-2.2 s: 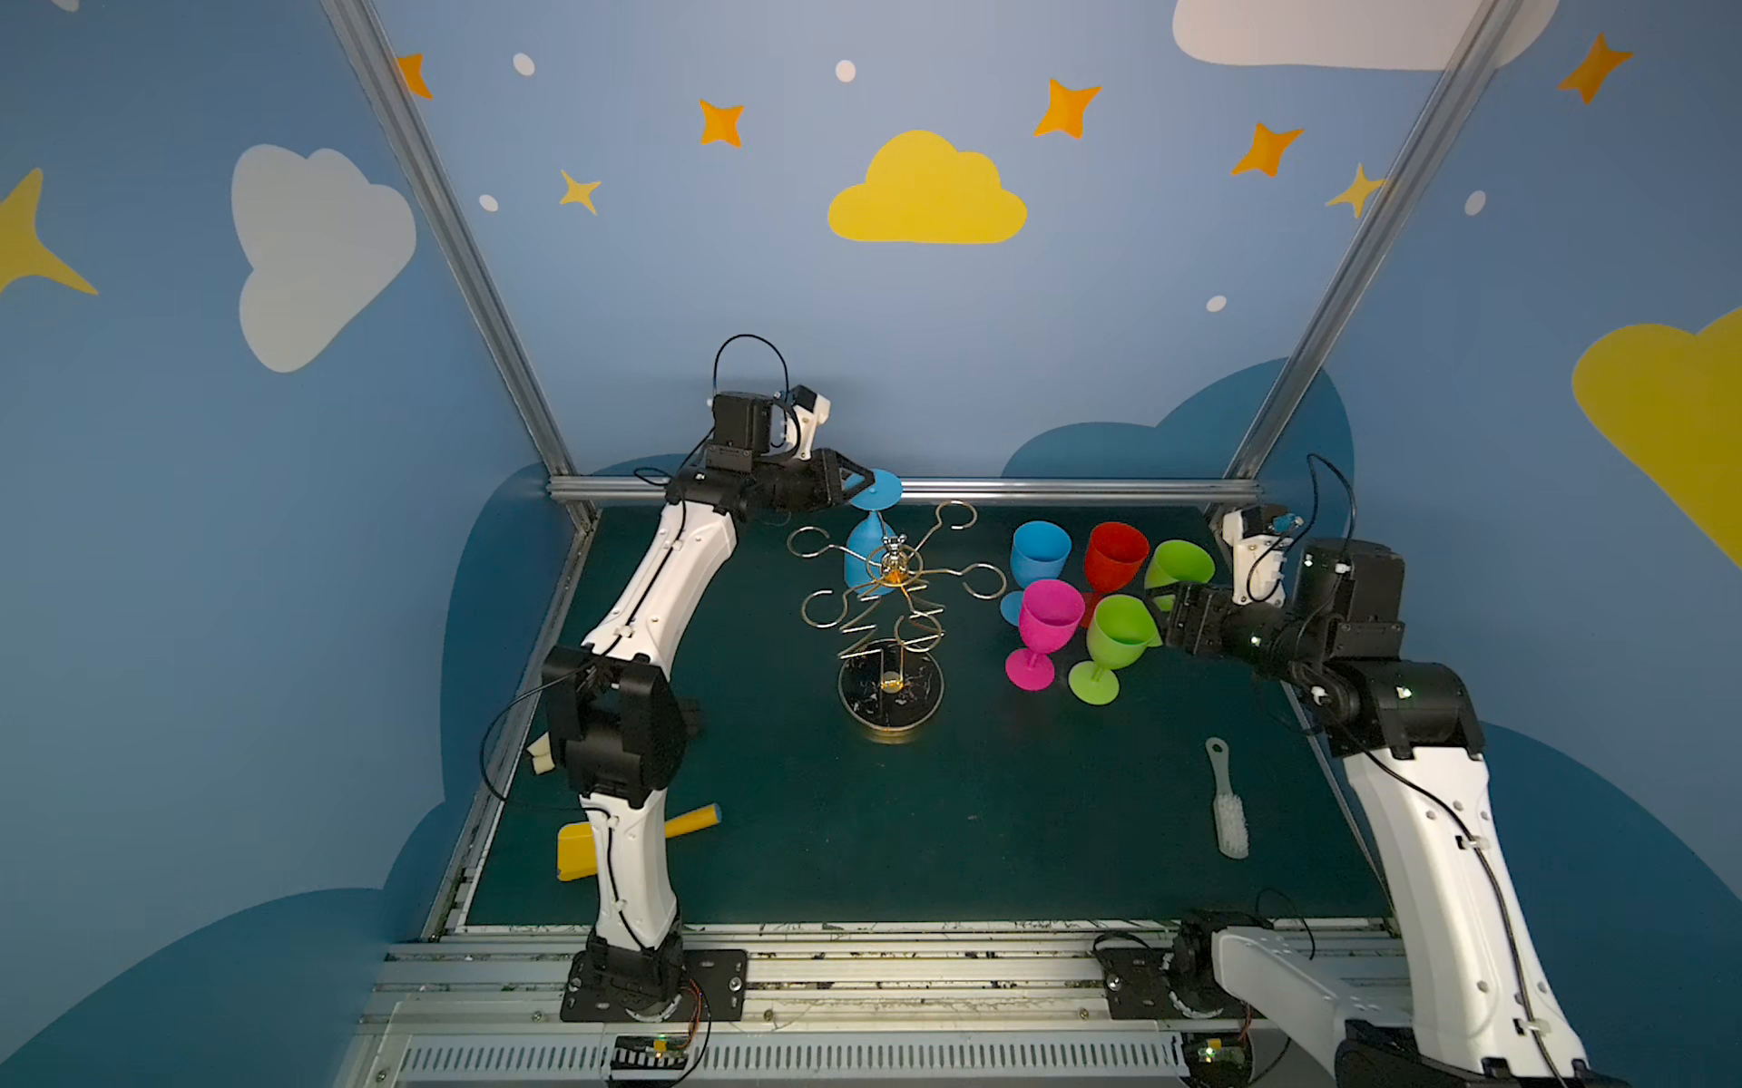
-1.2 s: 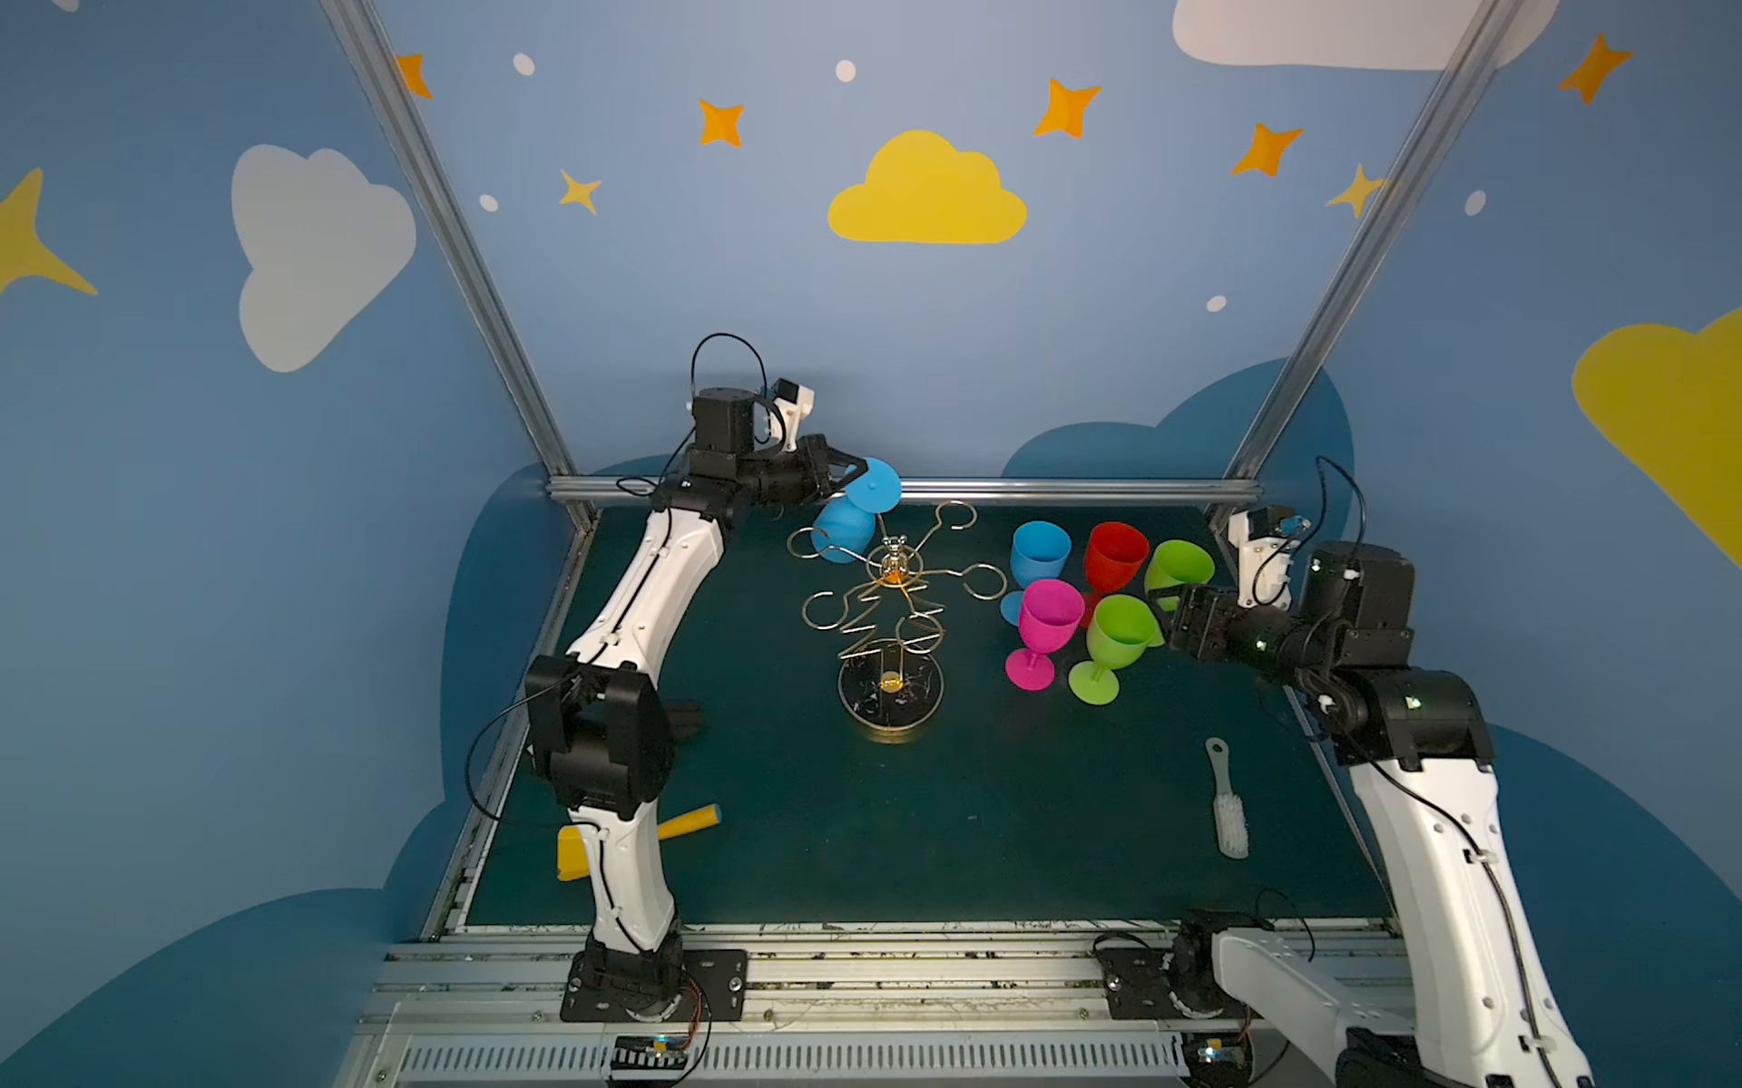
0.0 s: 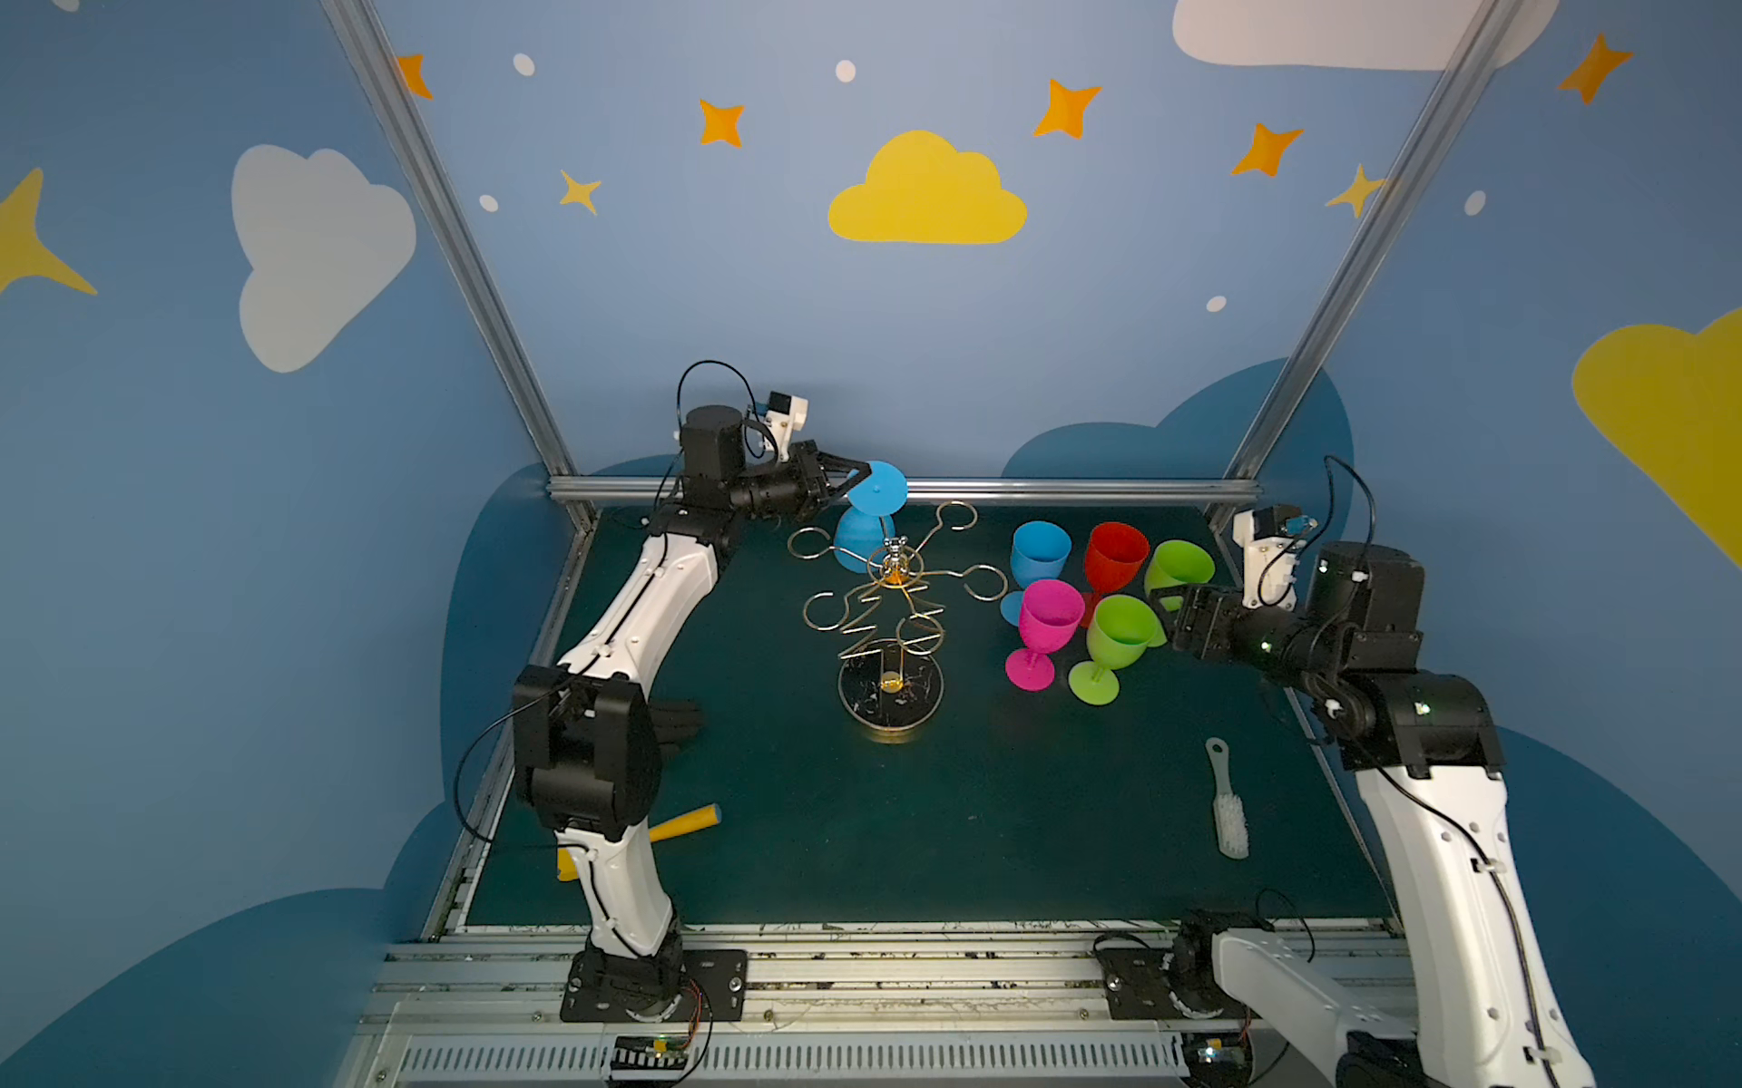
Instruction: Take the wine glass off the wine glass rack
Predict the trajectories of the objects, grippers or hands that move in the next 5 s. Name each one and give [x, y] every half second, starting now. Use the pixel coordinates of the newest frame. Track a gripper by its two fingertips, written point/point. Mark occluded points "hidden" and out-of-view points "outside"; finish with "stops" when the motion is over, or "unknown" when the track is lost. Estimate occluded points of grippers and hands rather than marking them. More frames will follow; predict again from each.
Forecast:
left gripper: [871, 465]/[871, 473] [877, 470]/[877, 478] [883, 475]/[883, 483] [888, 472]/[888, 480] [894, 467]/[894, 475] [893, 471]/[893, 479] [890, 473]/[890, 481] [891, 477]/[891, 485] [896, 474]/[896, 482] [902, 469]/[902, 477] [909, 465]/[909, 473]

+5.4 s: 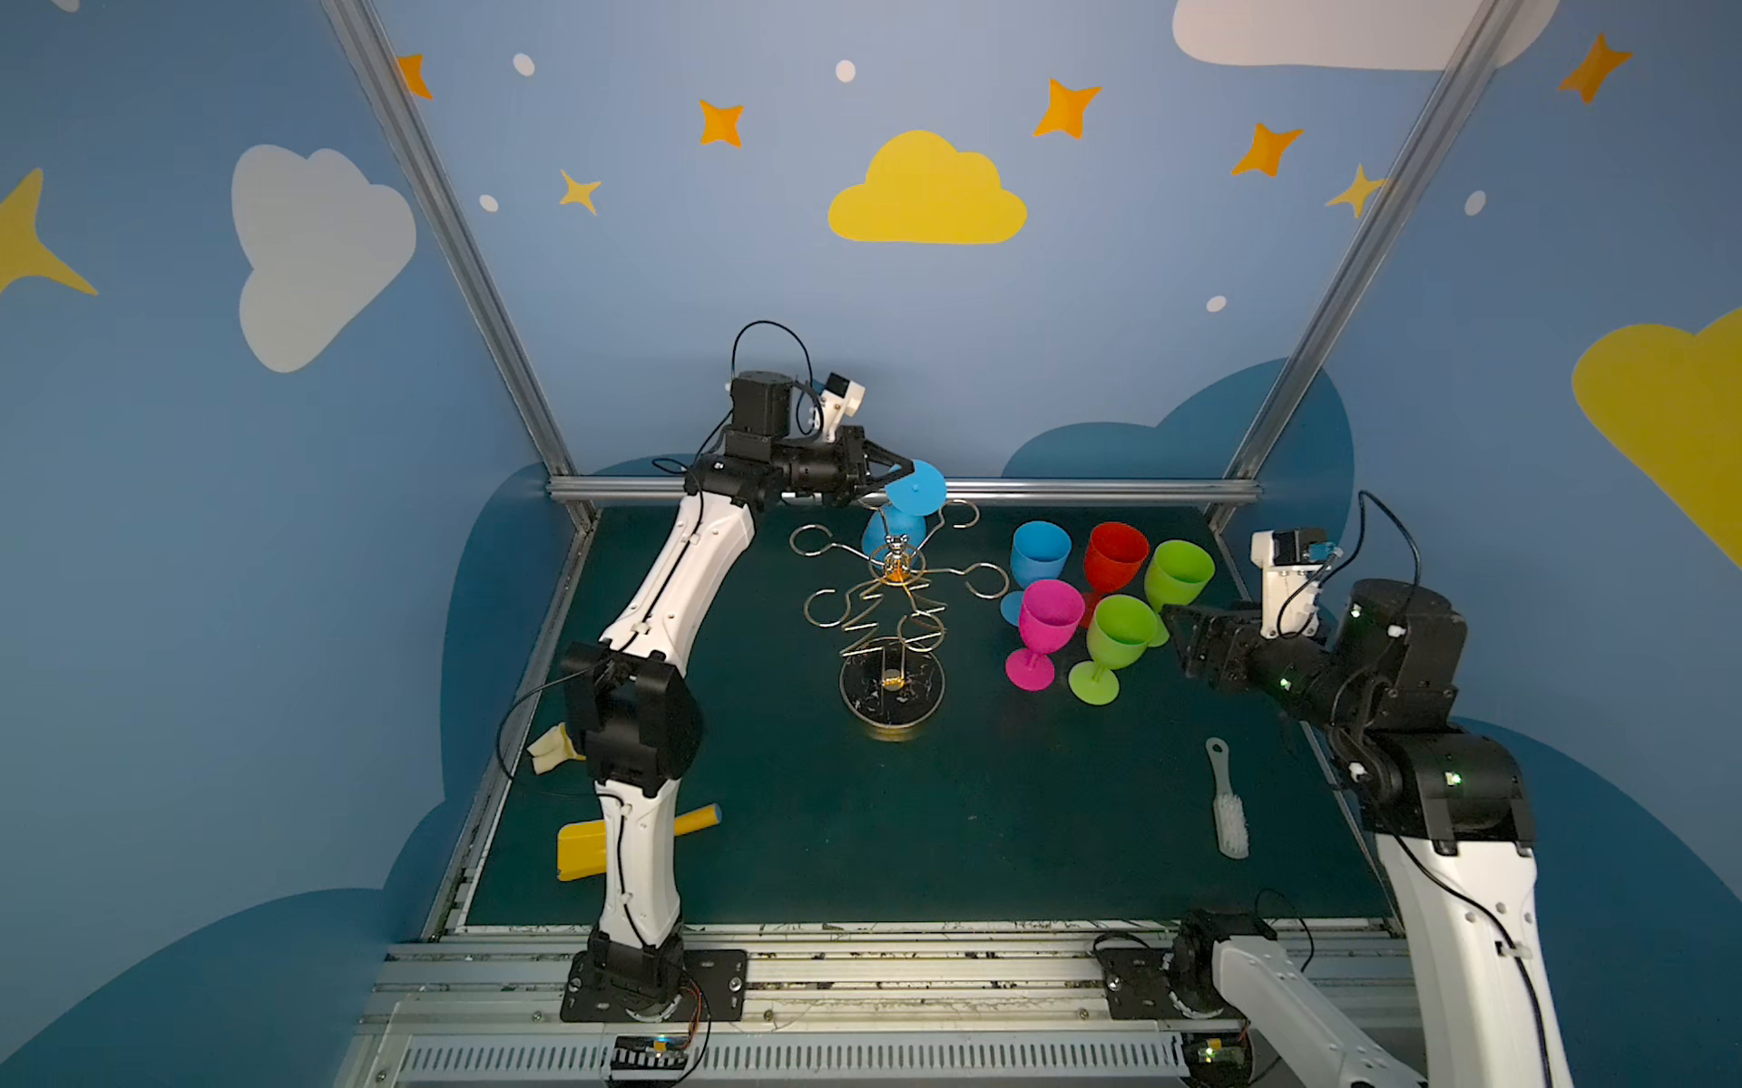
blue plastic wine glass: [901, 517] [897, 461] [881, 393] [887, 366] [894, 396] [901, 427] [904, 437] [925, 450] [1001, 487] [1001, 534] [975, 550]
left gripper: [915, 462]/[915, 471] [897, 406]/[897, 414] [861, 332]/[861, 341] [856, 301]/[856, 309] [859, 331]/[859, 339] [863, 362]/[863, 370] [870, 369]/[870, 381] [861, 376]/[865, 392] [839, 420]/[866, 441] [882, 459]/[915, 508] [910, 472]/[937, 512]
right gripper: [1162, 615]/[1187, 604] [1156, 596]/[1182, 584] [1102, 557]/[1139, 533] [1015, 522]/[1063, 473] [954, 509]/[991, 439] [893, 495]/[920, 405] [870, 492]/[917, 429] [893, 509]/[944, 460] [960, 543]/[1019, 516] [964, 585]/[1020, 557] [951, 600]/[1003, 567]

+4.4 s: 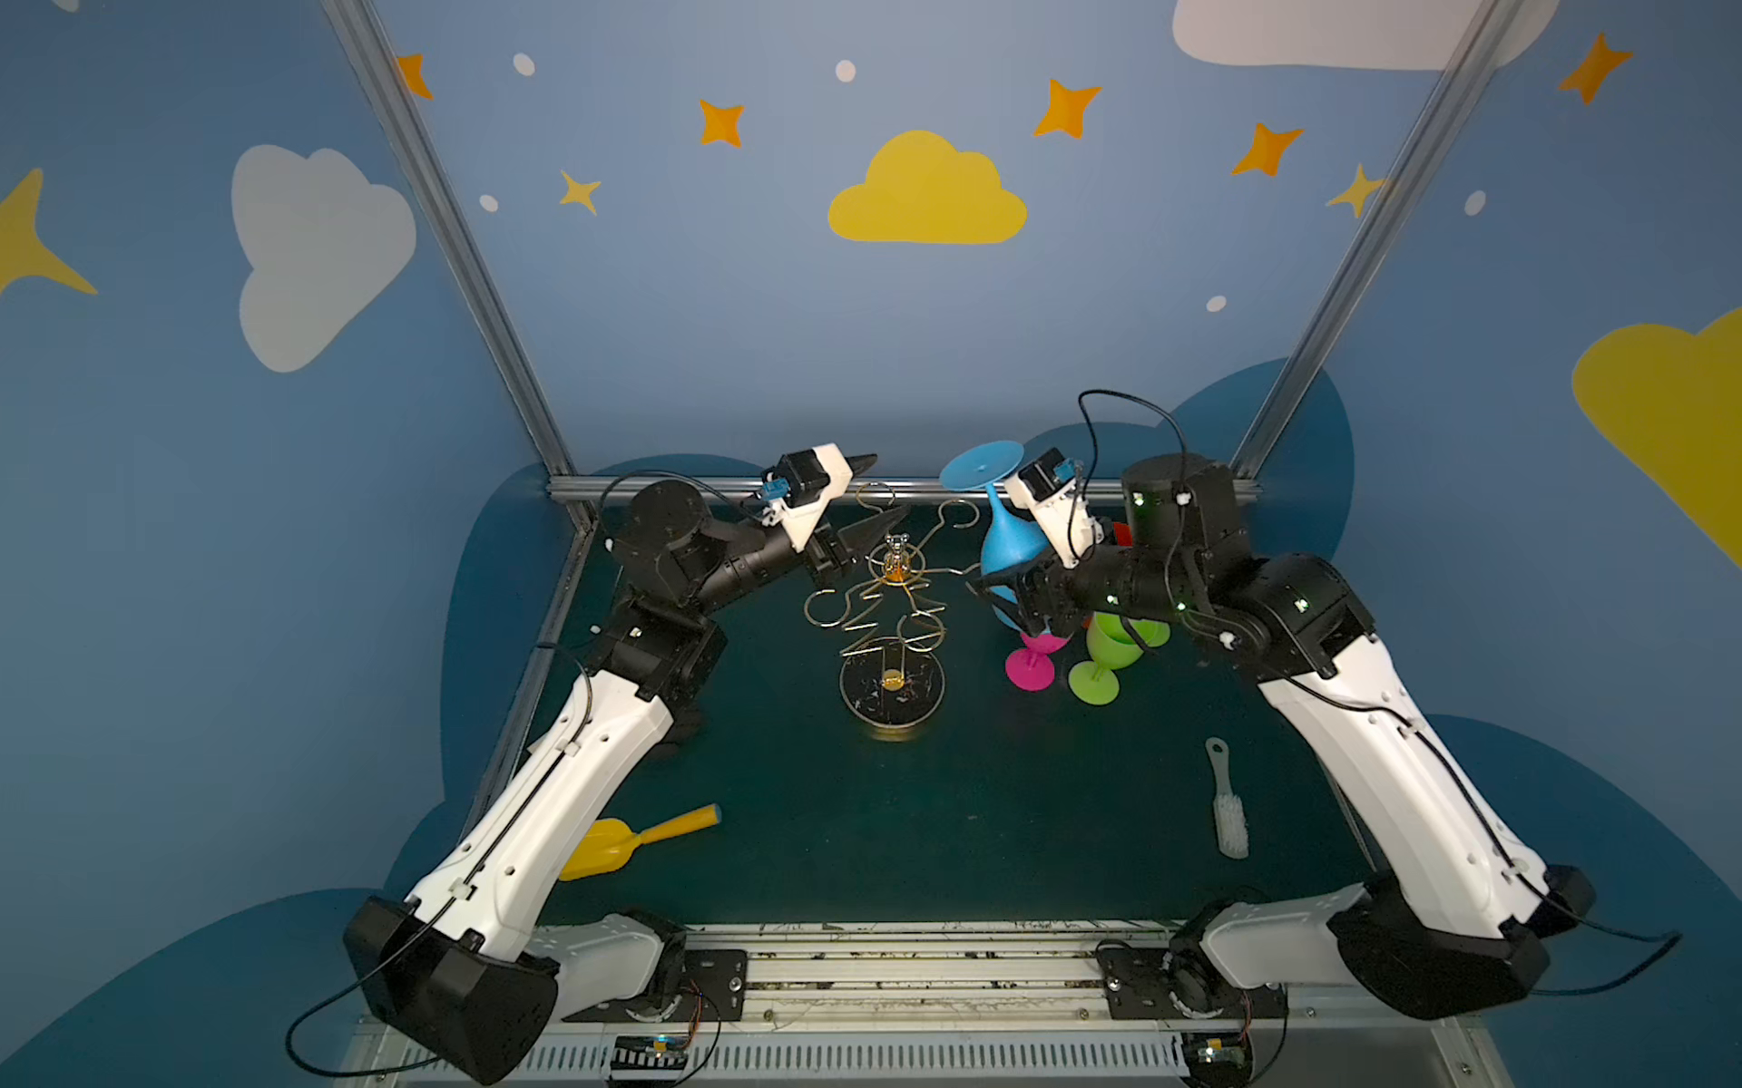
blue plastic wine glass: [1007, 530] [977, 549] [966, 552] [959, 549] [959, 540] [963, 545] [1000, 566] [1079, 656] [1070, 711] [1055, 718] [1043, 724]
left gripper: [876, 457]/[909, 506] [906, 468]/[936, 514] [925, 487]/[939, 503] [904, 496]/[909, 502] [869, 496]/[875, 504] [856, 499]/[876, 518] [815, 493]/[861, 530] [741, 507]/[750, 517] [721, 513]/[732, 521] [708, 523]/[719, 531] [700, 531]/[711, 539]
right gripper: [966, 582]/[1023, 555] [953, 598]/[1004, 566] [945, 607]/[996, 571] [955, 609]/[1009, 567] [1000, 588]/[1042, 553] [1019, 566]/[1040, 560] [1058, 579]/[1072, 565] [1144, 662]/[1157, 648] [1096, 699]/[1107, 686] [1066, 701]/[1078, 691] [1044, 702]/[1062, 695]

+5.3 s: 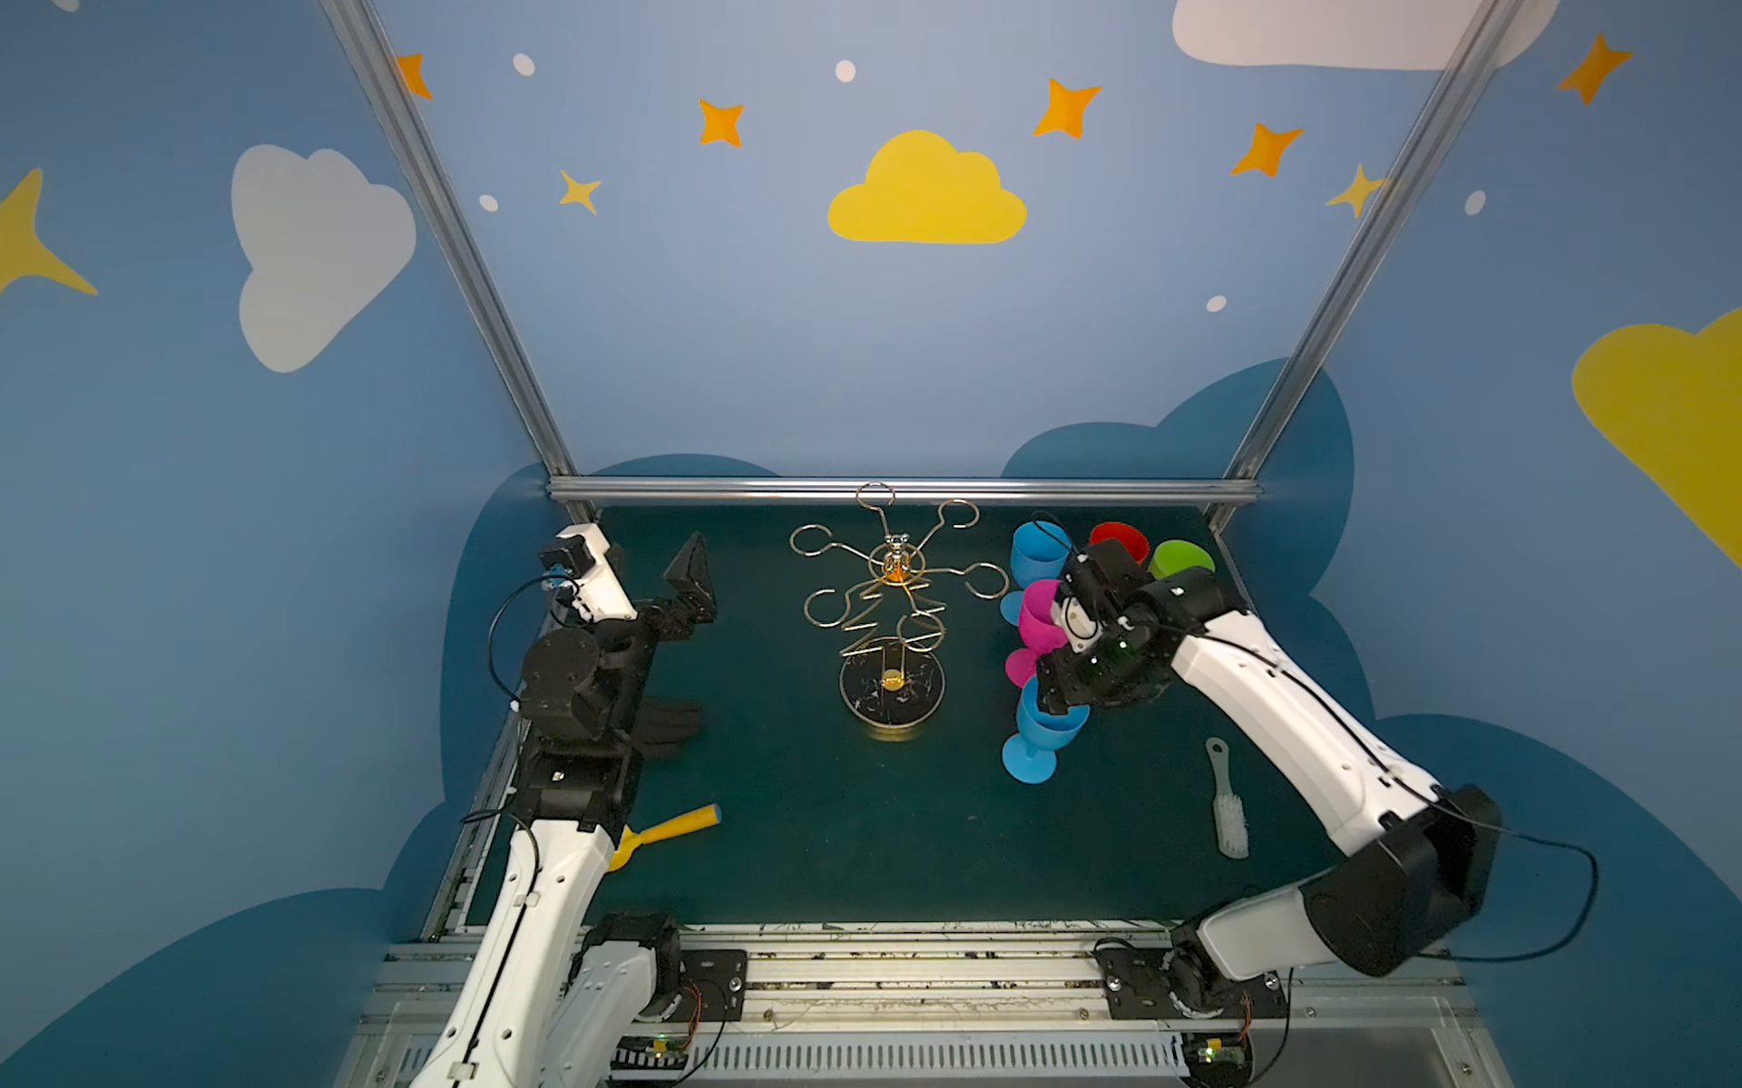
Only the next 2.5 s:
left gripper: [697, 533]/[708, 541] [710, 589]/[720, 602] [723, 645]/[732, 663] [735, 683]/[743, 704] stops
right gripper: [1037, 696]/[1064, 694] [1062, 696]/[1081, 685] [1087, 696]/[1098, 676] stops

